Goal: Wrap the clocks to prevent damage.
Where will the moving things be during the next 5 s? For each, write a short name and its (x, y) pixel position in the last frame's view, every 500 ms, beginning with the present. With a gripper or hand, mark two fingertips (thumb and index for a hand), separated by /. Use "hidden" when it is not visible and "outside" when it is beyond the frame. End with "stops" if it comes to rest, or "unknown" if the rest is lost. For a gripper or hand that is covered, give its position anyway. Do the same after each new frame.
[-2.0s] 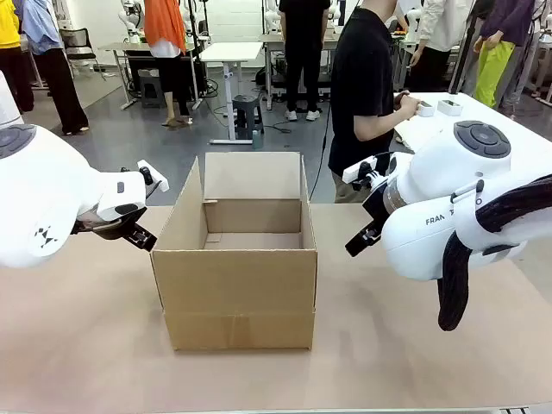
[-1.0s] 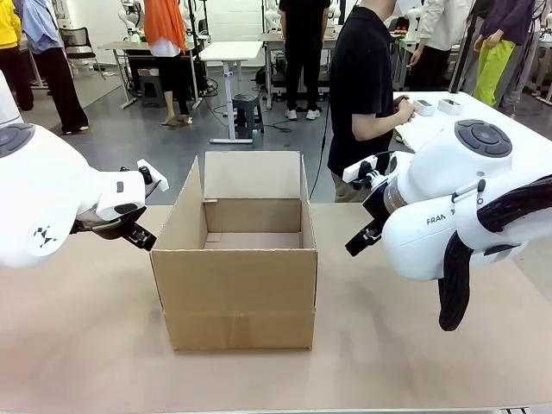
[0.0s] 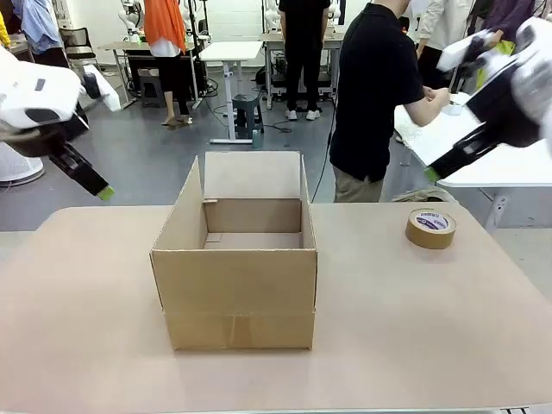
small white clock: (423, 108) (424, 108) (425, 108) (426, 108) (429, 107) (432, 106) (455, 129) stops
small white clock: (449, 107) hidden hidden hidden hidden (472, 132) stops
hand on the left: (446, 92)/(450, 95) (456, 95)/(461, 98) (465, 98)/(471, 100) (470, 104)/(477, 105) (469, 115)/(476, 114) (468, 126)/(476, 122) (454, 132)/(459, 134) (450, 132)/(455, 134) (463, 133)/(469, 135) (474, 133)/(480, 135) (520, 151)/(525, 155)
hand on the right: (426, 93)/(432, 93) (422, 98)/(429, 97) (419, 104)/(425, 100) (418, 105)/(426, 102) (423, 102)/(431, 100) (428, 98)/(436, 98) (447, 122)/(461, 118) (453, 124)/(467, 120) (442, 125)/(450, 121) (442, 118)/(451, 116) (455, 116)/(465, 113)
robot's left gripper: (108, 198)/(83, 171) (101, 191)/(75, 163) (100, 189)/(77, 160) (54, 153)/(61, 126) (13, 146)/(33, 126) (13, 157)/(36, 137) (13, 160)/(36, 141) (14, 160)/(36, 141) (20, 159)/(37, 144) (29, 154)/(34, 150) (24, 152)/(28, 148)
robot's right gripper: (461, 154)/(424, 178) (481, 147)/(442, 173) (474, 146)/(440, 173) (490, 117)/(487, 133) (504, 124)/(511, 133) (500, 134)/(509, 150) (502, 137)/(510, 153) (501, 138)/(509, 153) (499, 139)/(506, 152) (497, 145)/(501, 152) (488, 153)/(489, 154)

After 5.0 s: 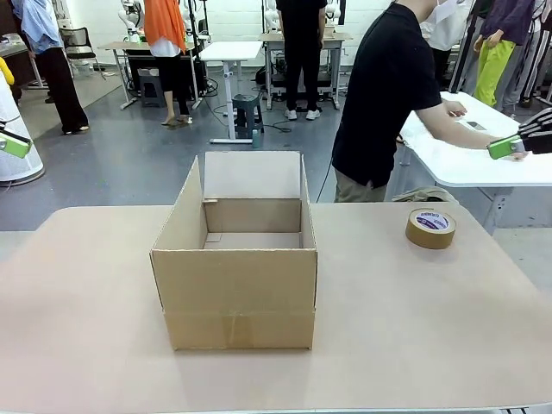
bubble wrap sheet: (466, 135) (466, 135) (466, 133) (460, 133) (455, 133) (453, 134) (453, 135) (455, 133) (459, 130) (467, 127) (473, 134)
hand on the left: (520, 151)/(525, 155) (543, 156)/(550, 158) (540, 133)/(547, 136) (515, 140)/(521, 144) (495, 147)/(501, 151) (469, 147)/(474, 152) (430, 148)/(436, 154) (444, 146)/(450, 151) (477, 130)/(483, 134) (517, 125)/(523, 129) (521, 147)/(523, 155)
hand on the right: (455, 116)/(465, 113) outside (479, 107)/(494, 104) (456, 110)/(467, 108) (437, 113)/(446, 111) (420, 117)/(428, 115) (396, 121)/(403, 119) outside outside (448, 98)/(459, 95) (456, 117)/(463, 115)
robot's left gripper: (24, 152)/(28, 148) (25, 151)/(26, 151) (26, 147)/(26, 147) (29, 134)/(29, 134) (59, 118)/(59, 118) (99, 128)/(99, 128) (117, 129)/(116, 129) (114, 130)/(114, 130) (160, 134)/(160, 134) (173, 164)/(173, 164) (191, 176)/(190, 176)
robot's right gripper: (488, 153)/(489, 154) (491, 157)/(491, 157) (491, 157)/(491, 157) (485, 146)/(485, 146) (443, 129)/(443, 129) (393, 126)/(392, 126) (371, 144)/(371, 144) (376, 142)/(375, 142) (315, 171)/(314, 171) (292, 180)/(291, 180) (285, 192)/(285, 192)

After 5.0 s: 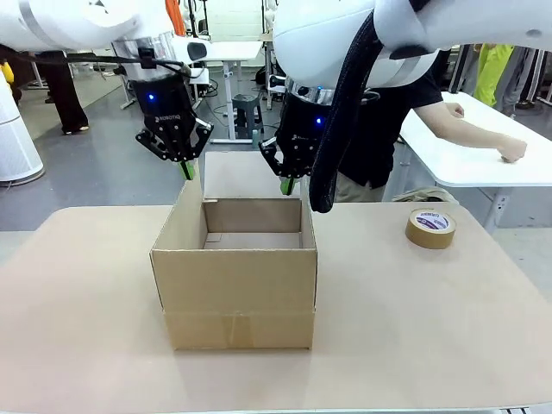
hand on the left: (521, 147)/(523, 155) (521, 147)/(524, 154) (500, 142)/(505, 146) (479, 136)/(485, 139) (485, 140)/(493, 148) (481, 122)/(491, 119) outside outside outside outside outside
hand on the right: (456, 117)/(463, 115) (459, 117)/(466, 114) (466, 123)/(476, 119) (473, 128)/(486, 125) (474, 129)/(488, 126) outside outside outside outside outside outside
robot's left gripper: (191, 176)/(190, 176) (199, 196)/(199, 196) (184, 196)/(184, 196) (170, 194)/(170, 194) (156, 212)/(155, 212) (153, 226)/(153, 226) (157, 236)/(156, 236) (157, 239)/(156, 239) stops
robot's right gripper: (285, 192)/(285, 192) (288, 200)/(288, 200) (301, 208)/(301, 208) (329, 208)/(329, 208) (342, 231)/(341, 231) (346, 242)/(346, 242) (349, 244)/(348, 244) (350, 250)/(350, 250) stops

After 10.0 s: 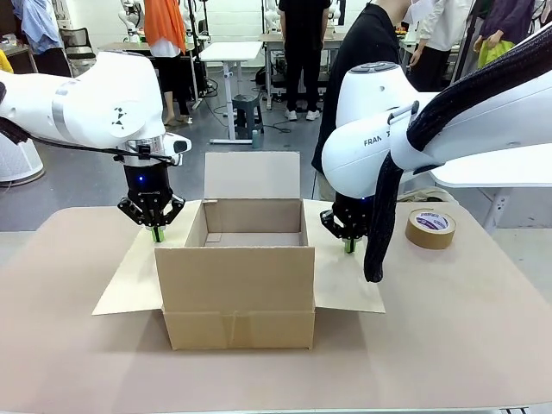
bubble wrap sheet: hidden hidden hidden hidden (334, 146) (299, 113) (256, 166) (249, 229) (251, 242) stops
hand on the left: outside outside outside outside (314, 129)/(312, 138) (282, 98)/(271, 105) (239, 141)/(224, 156) (229, 221)/(213, 232) (218, 192)/(215, 207) (190, 186)/(184, 195) (198, 193)/(194, 202)
hand on the right: outside outside outside outside outside (315, 93)/(326, 102) (283, 141)/(298, 158) (269, 211)/(287, 228) (281, 175)/(292, 186) (324, 175)/(328, 184) (311, 192)/(315, 200)
robot's right gripper: (350, 249)/(349, 249) (350, 249)/(349, 249) (350, 249)/(349, 249) (350, 249)/(349, 249) (350, 249)/(349, 249) (350, 249)/(349, 249) (350, 249)/(349, 249) (350, 249)/(349, 249) (350, 249)/(349, 249) (350, 249)/(349, 249) (353, 236)/(352, 236)

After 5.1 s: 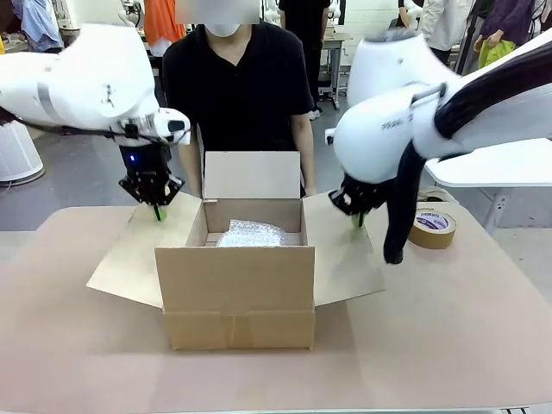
hand on the left: (199, 195)/(196, 204) (201, 195)/(199, 204) (212, 176)/(208, 186) (227, 160)/(221, 169) (236, 166)/(226, 177) (222, 225)/(189, 245) (235, 231)/(210, 253) (234, 237)/(212, 258) stops
hand on the right: (308, 195)/(312, 203) (308, 195)/(312, 203) (304, 182)/(306, 192) (287, 184)/(286, 194) (269, 198)/(266, 206) (268, 198)/(265, 208) (268, 198)/(265, 208) (287, 184)/(289, 192) (300, 192)/(302, 200) (306, 194)/(308, 202) (310, 191)/(312, 200)
robot's left gripper: (162, 220)/(161, 220) (126, 182)/(126, 182) (80, 173)/(80, 173) (75, 200)/(75, 200) (78, 201)/(78, 201) (71, 209)/(71, 209) stops
robot's right gripper: (357, 224)/(356, 225) (414, 189)/(414, 189) (456, 201)/(456, 201) (474, 217)/(474, 217) (473, 216)/(473, 216) (470, 216)/(470, 216) (470, 216)/(470, 216) (470, 216)/(470, 216) (470, 216)/(470, 216) (464, 212)/(464, 212) (425, 224)/(425, 224)

